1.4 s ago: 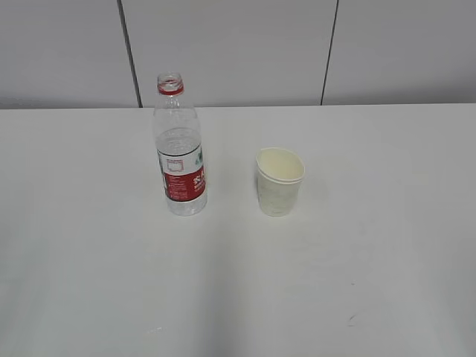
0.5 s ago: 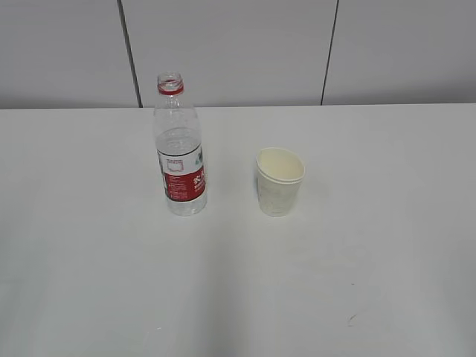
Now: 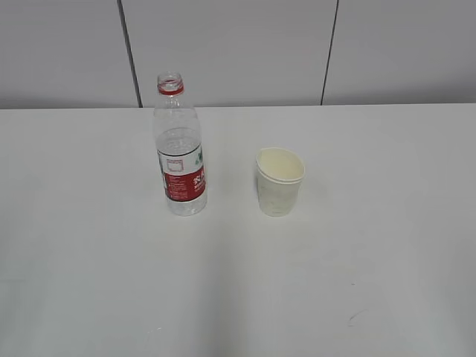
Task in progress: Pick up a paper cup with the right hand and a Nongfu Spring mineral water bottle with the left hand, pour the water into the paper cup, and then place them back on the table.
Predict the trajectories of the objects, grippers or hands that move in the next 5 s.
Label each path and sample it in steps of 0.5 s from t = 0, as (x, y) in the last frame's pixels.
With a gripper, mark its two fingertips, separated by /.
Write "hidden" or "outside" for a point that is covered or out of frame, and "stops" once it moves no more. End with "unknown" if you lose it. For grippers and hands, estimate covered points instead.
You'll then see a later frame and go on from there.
robot's left gripper: outside outside outside outside outside outside outside outside outside outside/(29, 146) (38, 175)/(74, 185)
robot's right gripper: outside outside outside outside outside outside outside outside outside (420, 160)/(461, 145) (360, 189)/(389, 173)

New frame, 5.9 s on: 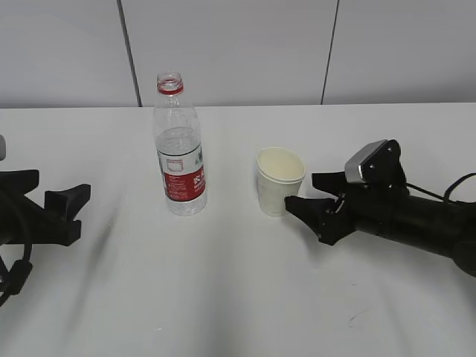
clear water bottle with red label: (179, 149) (179, 149) (179, 149) (179, 149) (179, 149) (181, 149) (181, 148) (178, 146) (175, 135) (171, 110) (174, 103)
white paper cup: (280, 182) (281, 181) (282, 180) (278, 181) (280, 158) (280, 157) (278, 156) (276, 156) (275, 158) (272, 163) (269, 166)
robot's left gripper: (43, 181)/(78, 192) (43, 181)/(79, 191) (55, 187)/(88, 198) (90, 188)/(120, 201) (132, 173)/(159, 185) (172, 168)/(197, 182) (175, 165)/(201, 177) (180, 170)/(199, 178) (170, 164)/(189, 175) (158, 129)/(176, 146) (155, 116)/(170, 137)
robot's right gripper: (289, 201)/(311, 181) (266, 199)/(291, 179) (265, 197)/(286, 180) (263, 198)/(281, 181) (265, 175)/(283, 157) (264, 173)/(283, 155) (262, 177)/(280, 158) (260, 169)/(277, 149) (260, 179)/(276, 159) (258, 183)/(274, 164) (256, 183)/(271, 164)

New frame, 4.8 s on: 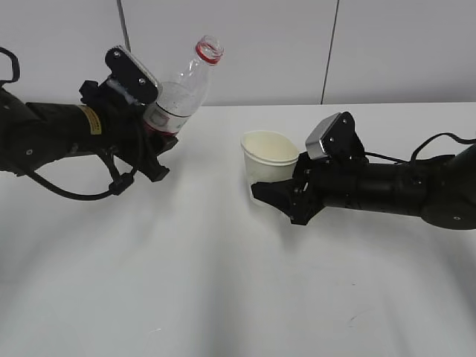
clear water bottle with red label: (174, 103) (175, 103) (177, 103) (178, 105) (178, 115) (174, 118) (173, 119) (175, 123) (173, 124) stops
white paper cup: (269, 168) (268, 162) (266, 156) (264, 152) (263, 155) (258, 163) (258, 170) (257, 182) (251, 179) (251, 186) (251, 190)
robot's left gripper: (155, 120)/(171, 139) (153, 109)/(166, 132) (154, 110)/(164, 134) (153, 99)/(159, 125) (152, 104)/(154, 131) (147, 104)/(148, 131) (147, 102)/(146, 128) (151, 103)/(149, 129) (149, 102)/(145, 127) (146, 100)/(142, 126) (146, 99)/(141, 124)
robot's right gripper: (256, 188)/(271, 168) (257, 174)/(273, 156) (255, 168)/(271, 150) (251, 169)/(267, 151) (250, 173)/(266, 153) (245, 184)/(259, 162) (248, 189)/(261, 168) (247, 202)/(261, 181) (239, 198)/(252, 177) (239, 205)/(251, 183) (242, 210)/(253, 187)

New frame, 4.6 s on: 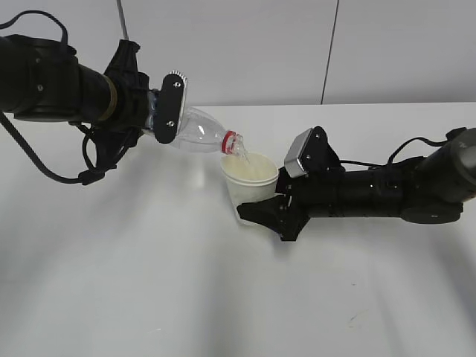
clear water bottle with red label: (172, 125) (170, 126) (169, 126) (169, 124) (173, 119) (174, 111) (167, 98) (160, 84) (155, 95) (156, 118) (157, 130)
white paper cup: (251, 189) (251, 190) (251, 191) (251, 191) (251, 188) (256, 179) (272, 155) (288, 131) (299, 125) (299, 147) (298, 154)
robot's left gripper: (146, 100)/(142, 125) (144, 98)/(139, 123) (143, 98)/(138, 123) (144, 97)/(138, 122) (144, 97)/(138, 121) (151, 99)/(154, 125) (165, 107)/(178, 127) (164, 118)/(183, 130) (159, 125)/(178, 132) (160, 148)/(179, 154) (160, 155)/(179, 161)
robot's right gripper: (241, 208)/(253, 185) (242, 210)/(253, 187) (242, 211)/(254, 188) (242, 212)/(254, 189) (243, 214)/(254, 191) (241, 196)/(255, 175) (256, 170)/(273, 152) (272, 144)/(293, 131) (282, 141)/(305, 129) (282, 166)/(304, 155) (282, 167)/(304, 156)

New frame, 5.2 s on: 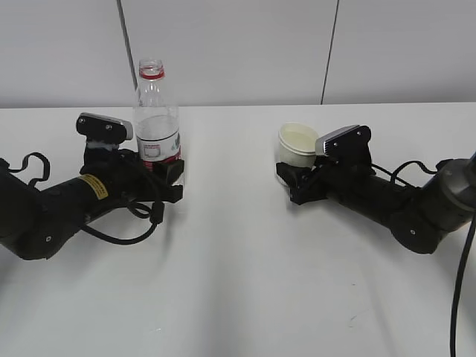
robot's left gripper: (159, 160)/(178, 166) (155, 169)/(183, 179) (121, 179)/(153, 188) (47, 164)/(83, 166) (41, 164)/(77, 167) (22, 171)/(60, 176) outside/(32, 189) outside outside outside outside
robot's right gripper: (281, 166)/(304, 155) (283, 176)/(311, 163) (319, 179)/(351, 173) (378, 159)/(413, 158) (391, 162)/(426, 163) (415, 172)/(454, 170) (413, 170)/(452, 168) (455, 181)/outside outside outside outside

